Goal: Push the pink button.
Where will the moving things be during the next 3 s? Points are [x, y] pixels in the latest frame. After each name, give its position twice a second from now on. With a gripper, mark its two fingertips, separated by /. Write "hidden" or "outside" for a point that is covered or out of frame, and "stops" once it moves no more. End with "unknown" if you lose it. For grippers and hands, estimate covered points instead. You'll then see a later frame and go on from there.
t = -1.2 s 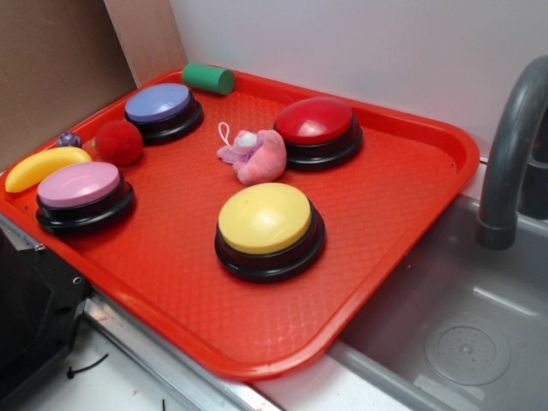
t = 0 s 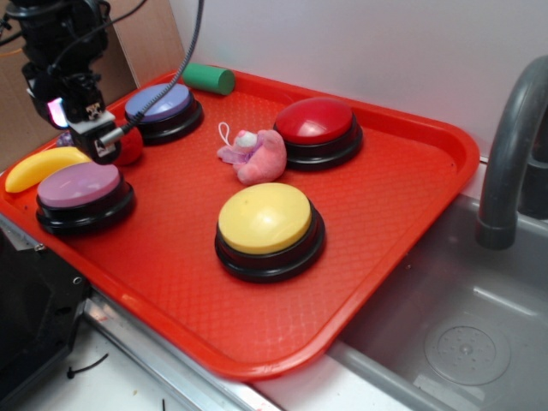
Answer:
robot's right gripper: [70, 127]/[106, 153] [79, 163]/[114, 187] [76, 145]/[111, 171] [90, 98]/[129, 125] [85, 78]/[126, 103] [81, 60]/[122, 82] [79, 43]/[121, 65]

